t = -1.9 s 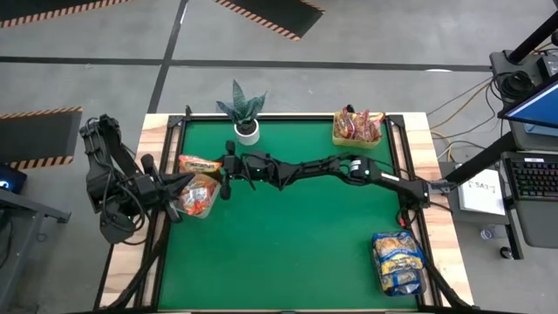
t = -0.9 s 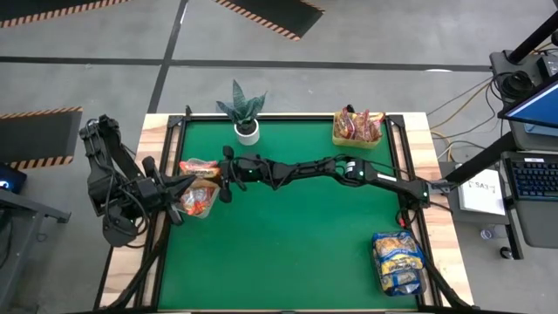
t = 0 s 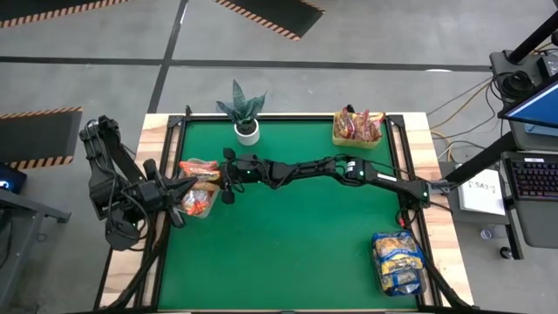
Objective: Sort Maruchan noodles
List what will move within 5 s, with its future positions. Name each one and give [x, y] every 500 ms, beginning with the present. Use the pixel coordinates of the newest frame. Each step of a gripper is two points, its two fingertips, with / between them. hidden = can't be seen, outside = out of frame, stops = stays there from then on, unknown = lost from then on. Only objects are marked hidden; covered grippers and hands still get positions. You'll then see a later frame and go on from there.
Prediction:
robot's left gripper: [197, 178]/[197, 178] [197, 179]/[197, 179] [197, 179]/[197, 179] [197, 179]/[197, 179] [198, 180]/[198, 180] [198, 180]/[198, 180] [198, 180]/[198, 180] [198, 180]/[198, 180] [198, 180]/[198, 180] [198, 179]/[198, 179] [205, 188]/[205, 188]
robot's right gripper: [206, 178]/[207, 172] [203, 175]/[204, 169] [203, 173]/[203, 170] [199, 169]/[200, 166] [202, 173]/[203, 170] [200, 183]/[201, 178] [201, 182]/[201, 177] [200, 185]/[200, 180] [205, 188]/[205, 182] [210, 189]/[209, 176] [233, 213]/[229, 201]

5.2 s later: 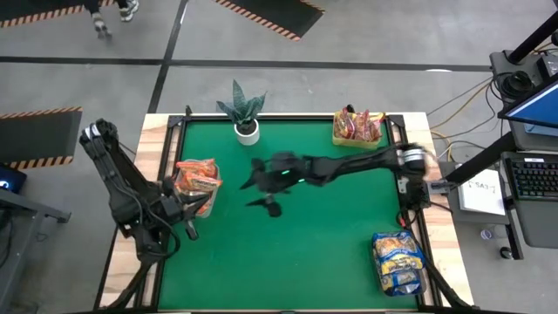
robot's left gripper: [210, 195]/[210, 195] [220, 207]/[220, 207] [227, 204]/[227, 204] [198, 183]/[198, 183] [214, 183]/[214, 183] [216, 177]/[216, 177] stops
robot's right gripper: [242, 205]/[238, 191] [299, 184]/[299, 170] [337, 177]/[338, 163] [354, 179]/[355, 165] [352, 184]/[352, 170] stops

